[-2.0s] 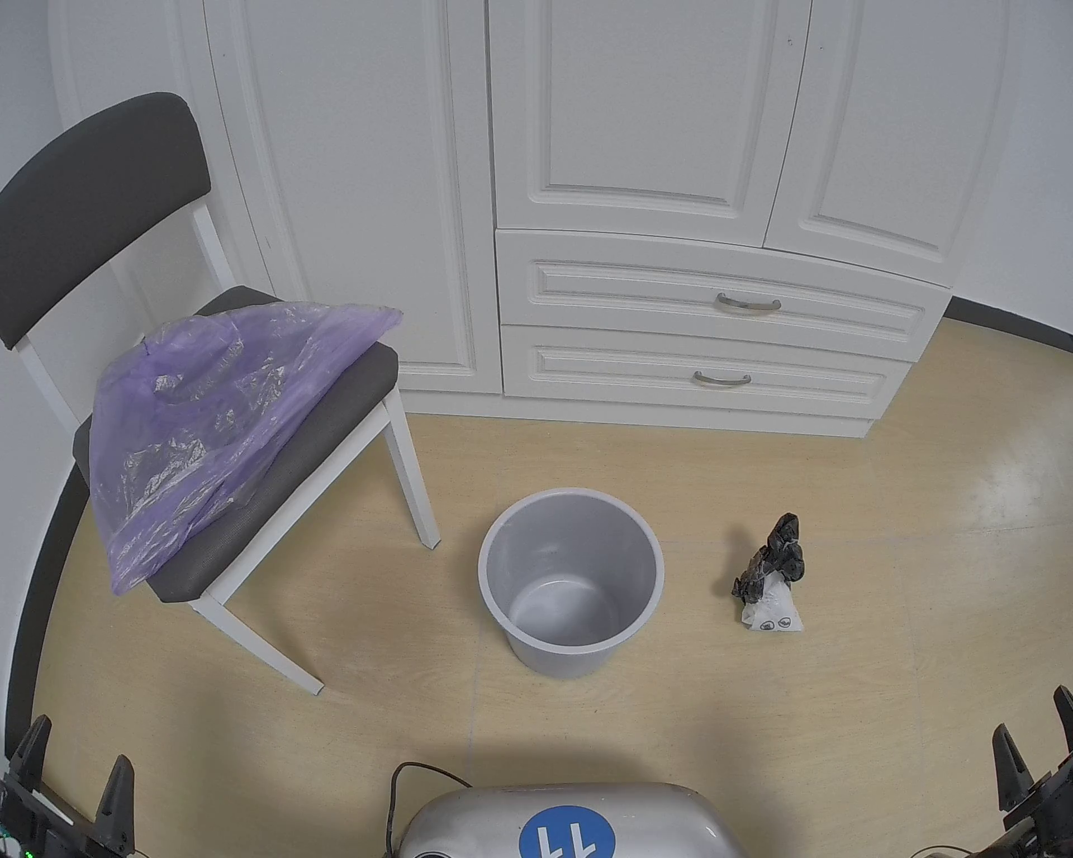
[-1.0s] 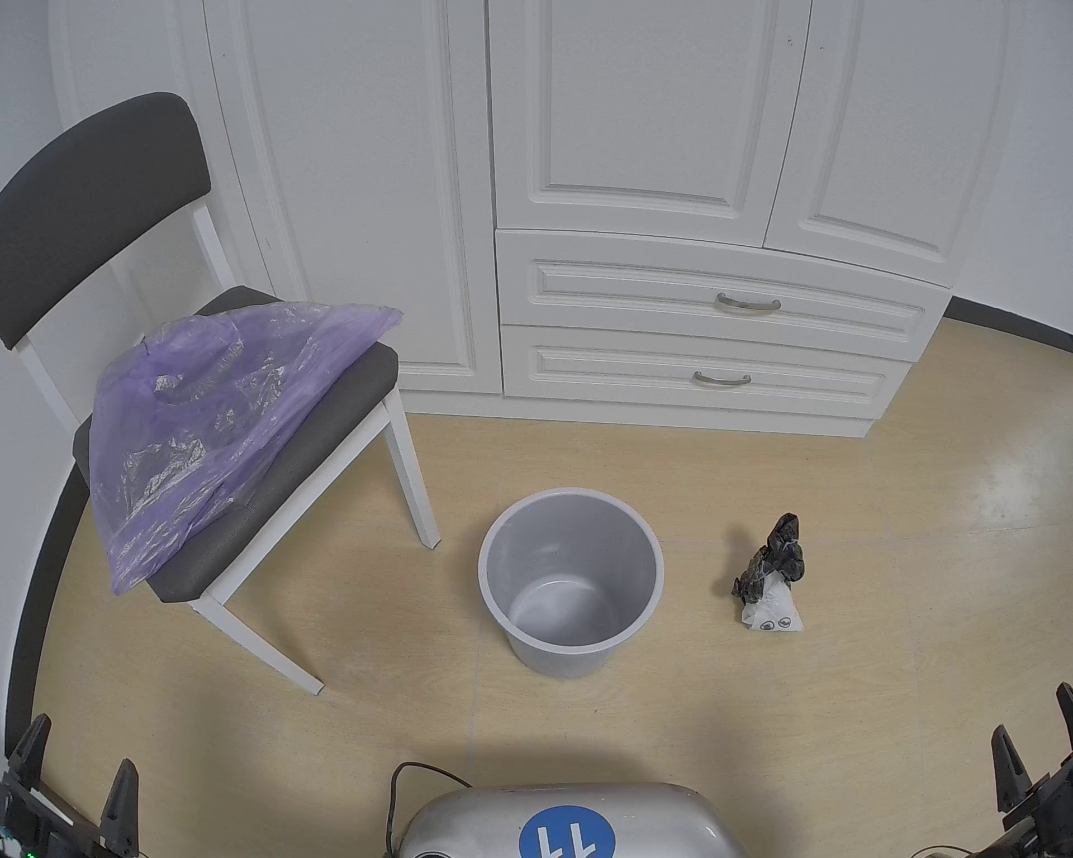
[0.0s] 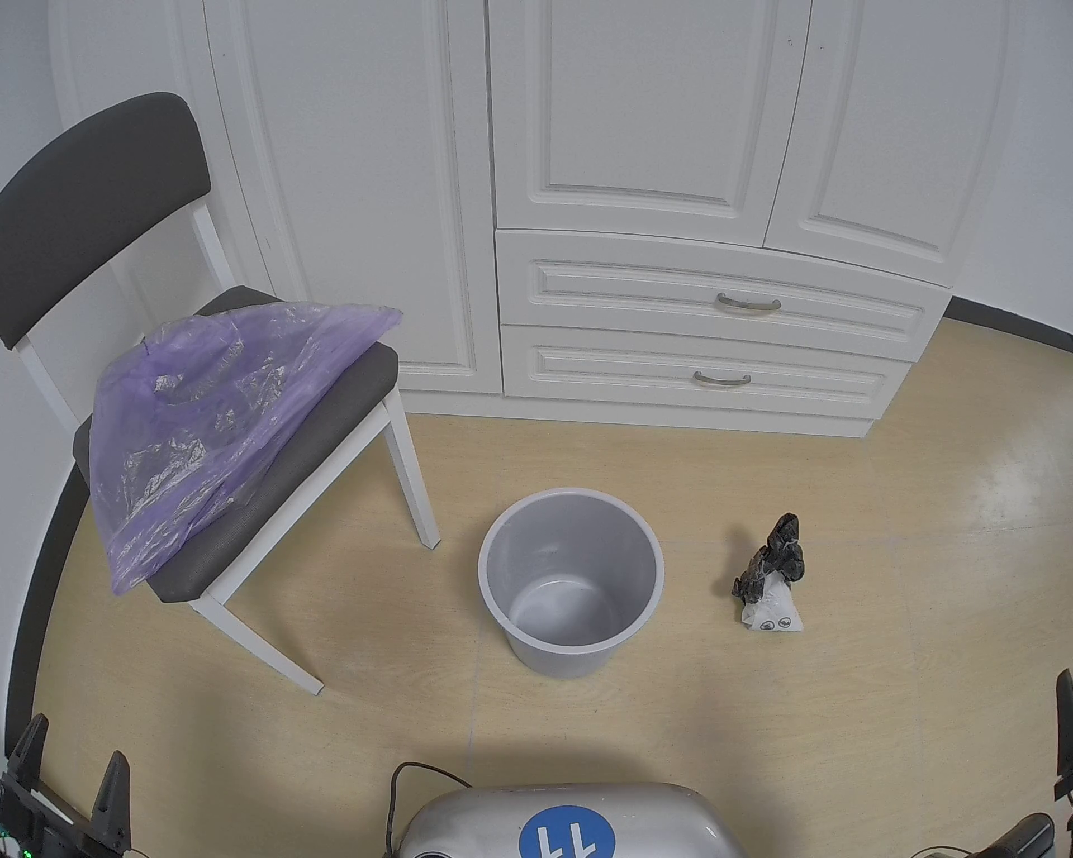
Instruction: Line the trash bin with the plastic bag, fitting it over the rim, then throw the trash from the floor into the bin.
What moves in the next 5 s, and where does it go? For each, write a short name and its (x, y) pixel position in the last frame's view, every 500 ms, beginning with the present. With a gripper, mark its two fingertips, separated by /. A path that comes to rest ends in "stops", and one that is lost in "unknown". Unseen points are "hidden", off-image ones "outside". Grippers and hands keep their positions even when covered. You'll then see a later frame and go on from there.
purple plastic bag: (215, 419) (215, 419) (215, 419) (215, 419) (215, 419) (215, 419) (215, 419) (215, 416) (219, 396) (222, 378) (222, 376)
robot's left gripper: (44, 718)/(118, 753) outside/(9, 677) outside/(68, 604) outside/(65, 576) (29, 587)/(107, 618) (52, 581)/(126, 607) (52, 573)/(122, 584) (53, 571)/(121, 574) (35, 522)/(98, 506) (26, 483)/(85, 457) (39, 485)/(95, 453)
robot's right gripper: (1063, 674)/outside outside (1022, 452)/(1069, 445) (920, 417)/(985, 419) (933, 395)/(999, 396) (916, 401)/(984, 397) (906, 408)/(975, 401) (907, 408)/(976, 401) (909, 407)/(977, 399) stops

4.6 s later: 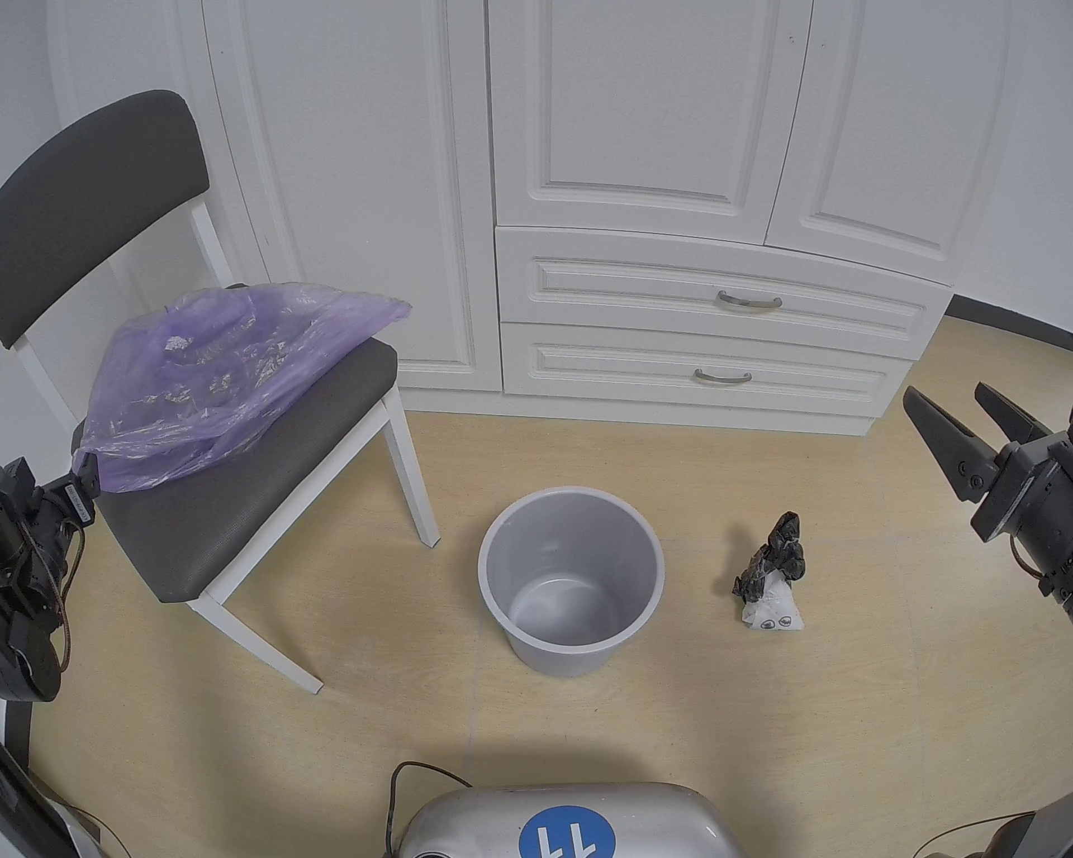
purple plastic bag: (223, 375) (221, 376) (220, 377) (221, 377) (230, 367) (253, 345) (272, 330) (298, 319) (324, 310) (343, 307) (352, 314)
robot's left gripper: (30, 482)/(88, 453) (40, 485)/(96, 453) (55, 479)/(88, 457) (76, 471)/(79, 469) (90, 410)/(94, 408) (139, 327)/(143, 326) (170, 283)/(175, 282) (201, 257)/(207, 257) (218, 225)/(224, 223) (249, 209)/(255, 207) (227, 160)/(234, 157)
robot's right gripper: (913, 394)/(979, 390) (910, 400)/(977, 394) (907, 411)/(976, 401) (905, 429)/(975, 413) (925, 418)/(993, 402) (936, 414)/(1003, 401) (933, 374)/(1002, 368) (932, 392)/(1003, 377) (922, 401)/(995, 380) (965, 416)/(1034, 389) (866, 494)/(947, 454)

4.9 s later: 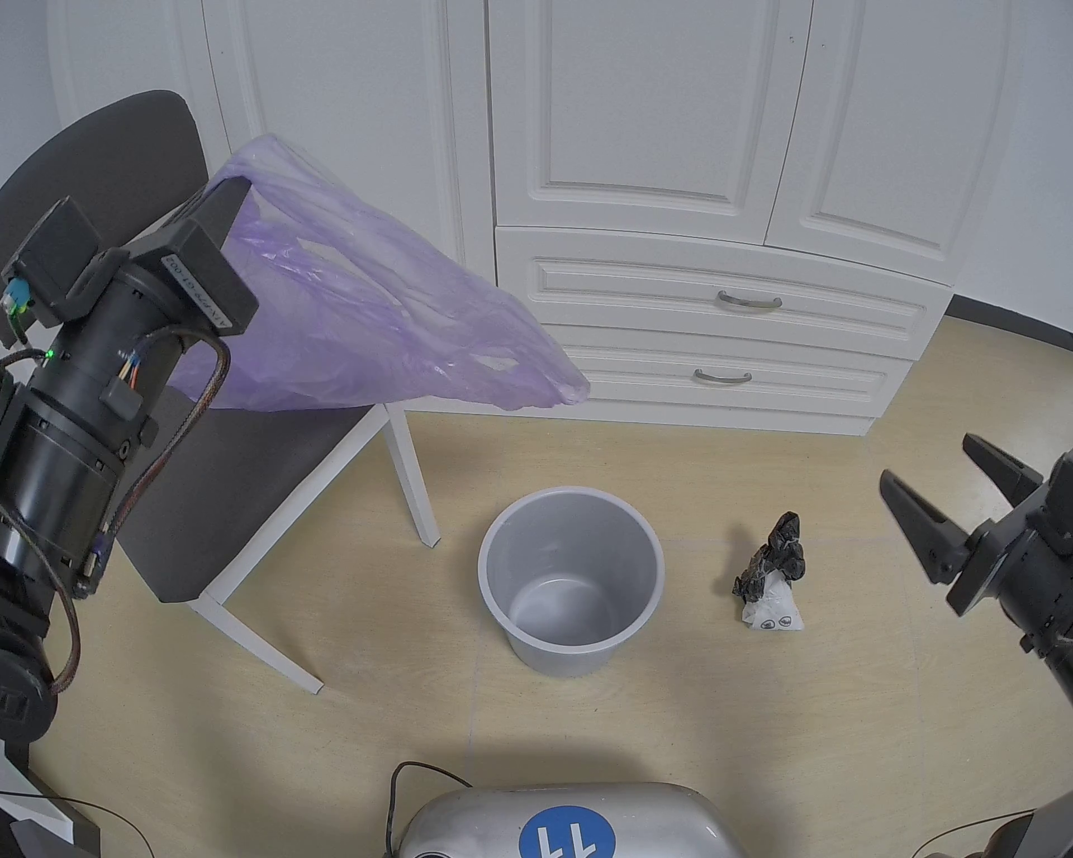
purple plastic bag: (354, 308) (345, 335) (343, 365) (362, 407) (377, 420) (371, 419) (332, 406) (315, 394) (302, 394) (288, 394) (299, 386)
robot's left gripper: (235, 172)/(241, 170) (189, 108)/(195, 104) (216, 117)/(223, 113) (234, 126)/(241, 122) (202, 139)/(208, 136) (154, 112)/(155, 107) (83, 15)/(83, 7) outside outside outside outside
robot's right gripper: (887, 478)/(965, 442) (818, 537)/(903, 491) (775, 554)/(863, 515) (723, 600)/(815, 565) (719, 595)/(811, 564) (696, 618)/(784, 589) (653, 666)/(734, 632) (642, 648)/(719, 621) (600, 649)/(673, 626) (580, 695)/(658, 667) (579, 636)/(655, 615)

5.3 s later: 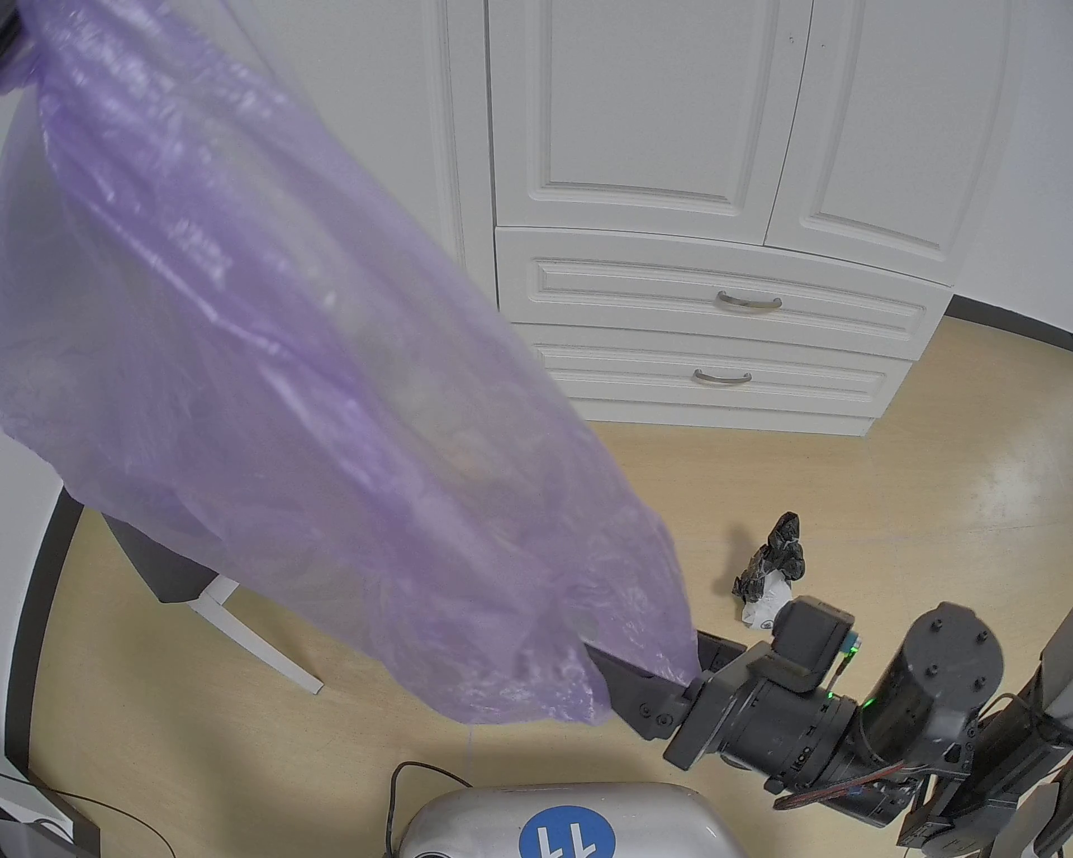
purple plastic bag: (305, 382) (294, 388) (292, 397) (276, 408) (262, 393) (280, 406) (349, 444) (468, 473) (586, 494) (644, 502) (617, 506)
robot's left gripper: outside outside outside outside outside outside (159, 77)/(160, 70) (241, 169)/(246, 166) (401, 307)/(409, 307) (378, 338)/(385, 339) (306, 320)/(314, 321)
robot's right gripper: (571, 646)/(648, 623) (556, 679)/(636, 657) (557, 693)/(637, 670) (558, 707)/(639, 682) (579, 702)/(622, 689) (611, 668)/(615, 667) (692, 565)/(696, 563) (737, 503)/(742, 502) (852, 392)/(856, 391) (904, 454)/(909, 451) (921, 504)/(926, 500)

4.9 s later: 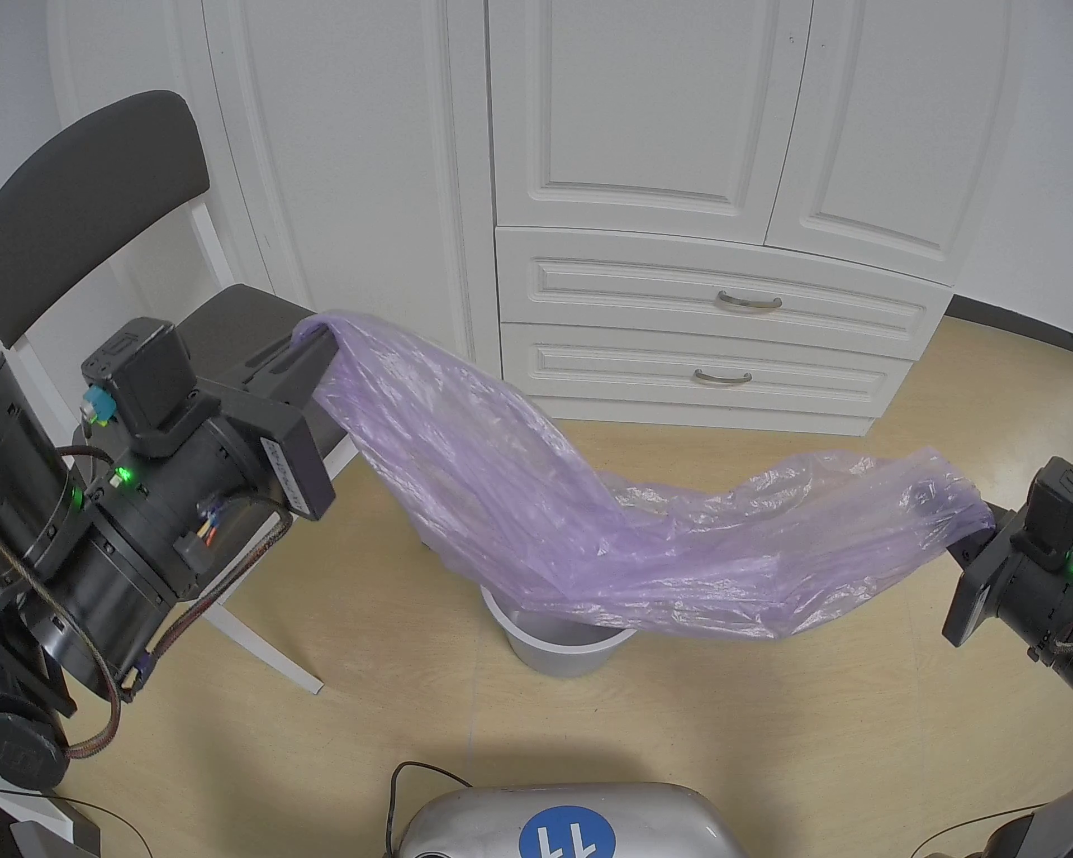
purple plastic bag: (620, 511) (604, 488) (602, 499) (600, 510) (615, 503) (656, 469) (640, 476) (611, 493) (588, 510) (592, 530) (588, 536)
robot's left gripper: (323, 326)/(331, 327) (272, 312)/(278, 313) (229, 293)/(236, 293) (256, 303)/(263, 304) (353, 334)/(361, 335) (492, 318)/(500, 319) (637, 357)/(646, 358) (650, 421)/(658, 423) (660, 473)/(666, 474) (663, 499)/(669, 500) (657, 504)/(663, 504)
robot's right gripper: (919, 495)/(923, 491) (944, 516)/(948, 512) (949, 534)/(953, 530) (946, 531)/(951, 527) (928, 540)/(932, 535) (874, 420)/(879, 418) (645, 536)/(651, 533) (639, 564)/(645, 561) (645, 559)/(650, 557) (646, 565)/(651, 564) (637, 573)/(641, 572)

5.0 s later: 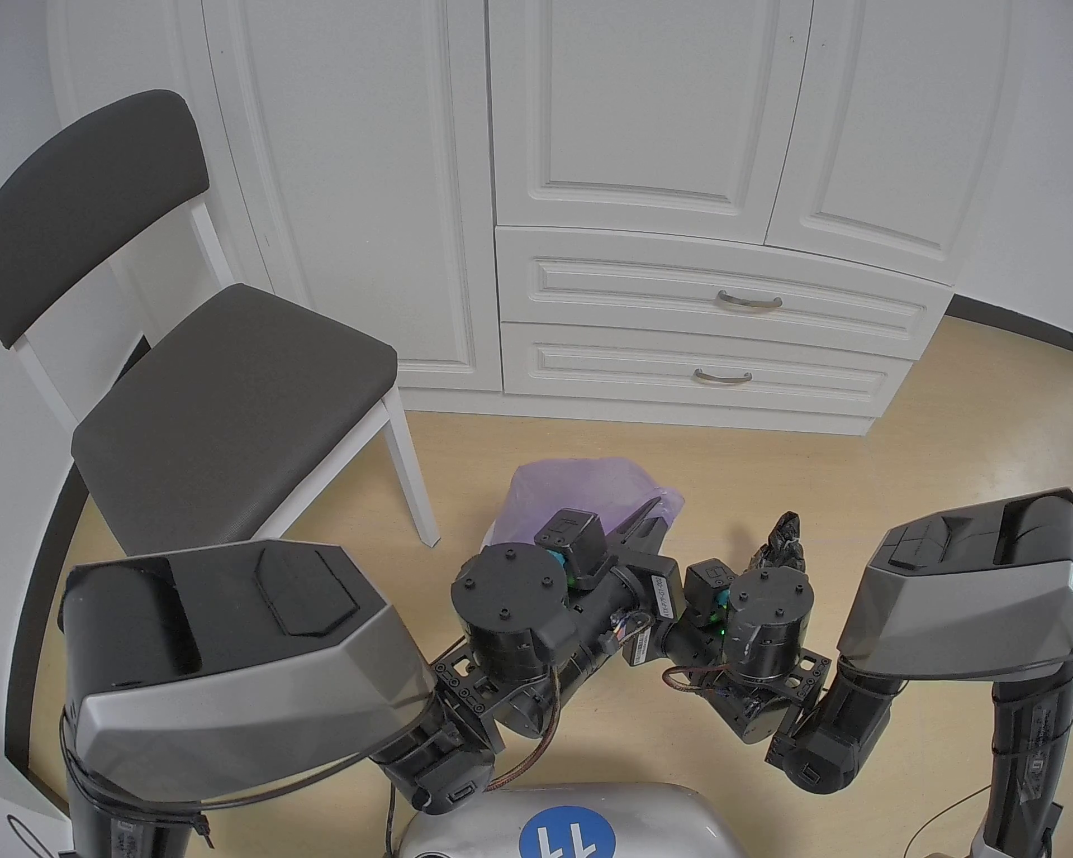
purple plastic bag: (588, 536) (587, 539) (579, 542) (572, 544) (569, 548) (579, 550) (590, 552) (598, 553) (593, 553) stops
robot's left gripper: (657, 504)/(663, 504) (666, 482)/(671, 483) (623, 462)/(628, 461) (563, 456)/(567, 455) (561, 458)/(565, 457) (610, 467)/(614, 466) (610, 469)/(614, 466) (590, 495)/(594, 492) (574, 533)/(578, 531) (502, 537)/(506, 536) (418, 524)/(422, 523)
robot's right gripper: (637, 573)/(641, 572) (646, 567)/(650, 566) (647, 547)/(651, 547) (627, 506)/(630, 507) (598, 507)/(601, 508) (638, 515)/(641, 516) (697, 502)/(699, 504) (701, 488)/(704, 489) (678, 502)/(681, 503) (706, 488)/(709, 489) (735, 501)/(737, 502)

